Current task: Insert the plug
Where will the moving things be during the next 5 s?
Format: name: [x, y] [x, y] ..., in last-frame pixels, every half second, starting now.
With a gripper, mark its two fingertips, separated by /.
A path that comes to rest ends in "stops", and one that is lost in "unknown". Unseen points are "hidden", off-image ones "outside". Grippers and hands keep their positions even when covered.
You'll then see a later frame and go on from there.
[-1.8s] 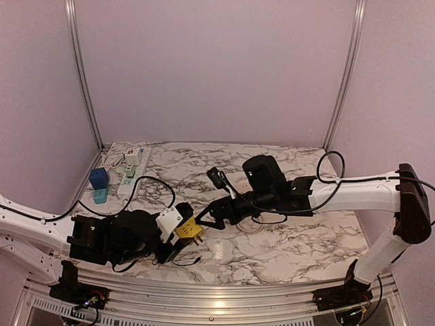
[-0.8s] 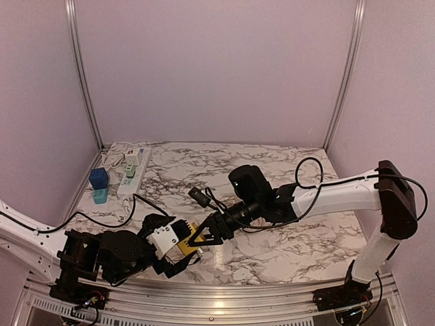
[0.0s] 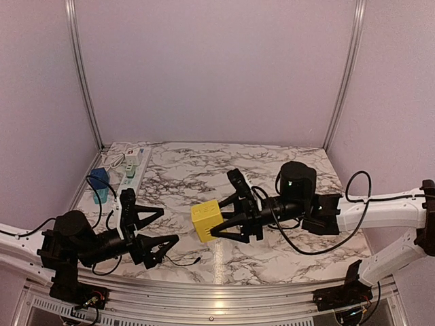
yellow cube socket adapter: [207, 221] [211, 220] [213, 220] [212, 221] [212, 222] [203, 216] [188, 210] [181, 211] [178, 212] stops
round pink power strip with cord: [248, 195] [248, 195] [248, 195] [248, 195] [248, 195] [248, 195] [248, 195] [248, 195] [247, 195] [240, 198] [229, 205]
robot's left gripper: [163, 211]/[178, 238] [188, 215]/[200, 246] [197, 214]/[208, 245] [201, 217]/[211, 247] [202, 220]/[210, 243] [202, 221]/[208, 239] [177, 211]/[184, 227] [174, 214]/[181, 229] [171, 216]/[178, 231] stops
robot's right gripper: [211, 231]/[209, 215] [219, 228]/[214, 209] [216, 232]/[212, 212] [216, 233]/[212, 213] [215, 236]/[211, 217] [213, 235]/[210, 209] [235, 180]/[250, 166] [256, 179]/[275, 180] [251, 188]/[267, 192] [243, 189]/[254, 192] [234, 207]/[245, 208]

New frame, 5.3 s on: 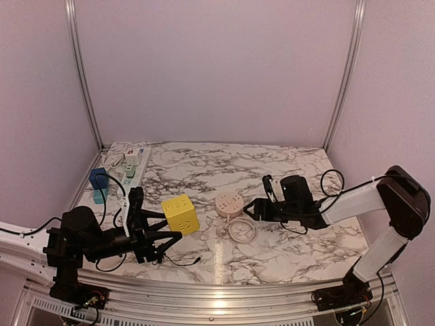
yellow cube socket adapter: [180, 215] [182, 217] [185, 215] [198, 223] [206, 231] [210, 237] [209, 236] [208, 235] [216, 218] [233, 189] [237, 187]
robot's left gripper: [173, 218]/[180, 233] [175, 220]/[182, 235] [175, 217]/[183, 232] [189, 225]/[195, 244] [198, 234]/[203, 254] [199, 234]/[204, 253] [199, 234]/[204, 254] [198, 233]/[204, 253] [189, 218]/[200, 251] [152, 200]/[169, 228] [134, 197]/[156, 216]
robot's right gripper: [244, 209]/[257, 211] [234, 229]/[247, 228] [221, 242]/[234, 237] [235, 203]/[239, 180] [238, 231]/[230, 201] [222, 248]/[214, 219] [216, 244]/[209, 216] [213, 248]/[207, 227] [214, 246]/[208, 228] [235, 196]/[236, 181] [238, 193]/[240, 182]

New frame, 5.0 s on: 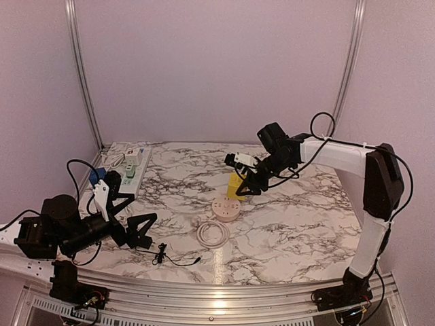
yellow cube socket adapter: [237, 187] [236, 195] [235, 195] [235, 196] [233, 198] [223, 206] [223, 208] stops
round pink power strip with cord: [226, 209] [226, 209] [225, 209] [224, 209] [222, 210] [213, 217] stops
robot's left gripper: [134, 197]/[156, 216] [126, 208]/[149, 223] [124, 209]/[144, 222] [127, 210]/[147, 223] [135, 212]/[158, 226] [137, 212]/[160, 226] [137, 212]/[160, 225] [138, 213]/[161, 226] [138, 213]/[161, 226] [137, 211]/[160, 225] [135, 210]/[158, 222]
robot's right gripper: [238, 193]/[240, 182] [237, 202]/[239, 191] [236, 204]/[238, 192] [236, 204]/[237, 193] [234, 204]/[236, 193] [223, 213]/[225, 201] [225, 214]/[226, 203] [226, 217]/[227, 205] [225, 218]/[227, 206] [223, 220]/[225, 207] [222, 218]/[224, 206]

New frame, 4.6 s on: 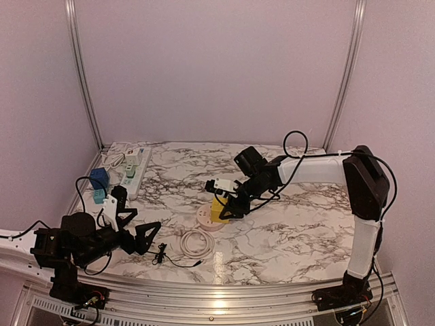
yellow cube socket adapter: [221, 210] [221, 210] [221, 210] [225, 209] [226, 209] [228, 208] [230, 208] stops
round pink power strip with cord: [211, 217] [212, 217] [212, 217] [216, 216] [217, 216] [220, 215] stops
robot's left gripper: [136, 211]/[159, 224] [135, 210]/[158, 222] [135, 211]/[158, 224] [135, 211]/[158, 224] [135, 211]/[158, 224] [135, 211]/[158, 224] [136, 212]/[159, 225] [126, 217]/[153, 222] [119, 236]/[143, 236] [129, 240]/[150, 241] [137, 240]/[148, 241]
robot's right gripper: [223, 220]/[224, 207] [221, 218]/[224, 206] [222, 217]/[225, 205] [226, 216]/[229, 204] [227, 217]/[230, 204] [230, 216]/[233, 202] [231, 214]/[234, 199] [231, 193]/[236, 176] [231, 192]/[240, 169] [231, 198]/[241, 172] [230, 196]/[238, 175]

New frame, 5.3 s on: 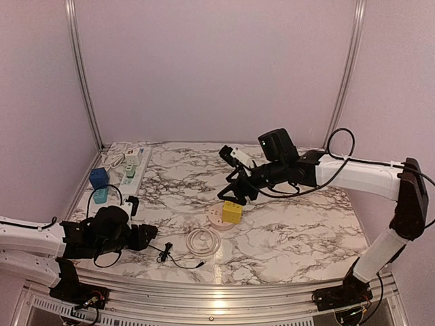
black plug adapter with cable: [150, 232] [160, 221] [166, 223] [166, 222] [167, 222] [165, 220] [170, 220] [178, 222] [180, 230] [181, 239] [182, 246]
robot's left gripper: [142, 231]/[153, 232] [153, 218]/[163, 224] [159, 220]/[171, 230] [162, 219]/[174, 230] [162, 219]/[174, 230] [158, 215]/[178, 234] [142, 208]/[164, 229] [148, 217]/[162, 235] [166, 227]/[175, 246] [169, 232]/[176, 248] [177, 234]/[181, 245]
robot's right gripper: [219, 197]/[227, 181] [189, 211]/[195, 205] [176, 219]/[180, 216] [169, 226]/[172, 223] [169, 226]/[171, 225] [167, 224]/[168, 223] [173, 229]/[174, 226] [181, 227]/[180, 222] [182, 240]/[181, 234] [186, 248]/[184, 242] [187, 251]/[185, 245]

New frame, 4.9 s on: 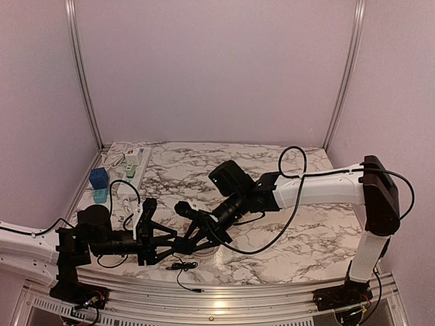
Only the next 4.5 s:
black plug adapter with cable: [182, 246] [181, 245] [181, 244] [181, 244] [180, 244] [180, 243] [180, 239] [180, 222] [189, 219] [200, 210]
robot's left gripper: [177, 234]/[181, 246] [177, 234]/[181, 246] [177, 233]/[181, 247] [176, 233]/[181, 249] [177, 237]/[180, 251] [178, 240]/[179, 246] [176, 237]/[178, 242] [174, 216]/[178, 220] [191, 209]/[197, 212] [198, 207]/[204, 210]
robot's right gripper: [188, 251]/[185, 245] [187, 250]/[184, 245] [186, 249]/[184, 244] [186, 249]/[184, 243] [185, 247]/[182, 242] [185, 248]/[182, 243] [188, 256]/[179, 231] [198, 225]/[201, 200] [230, 195]/[249, 176] [242, 185]/[267, 172]

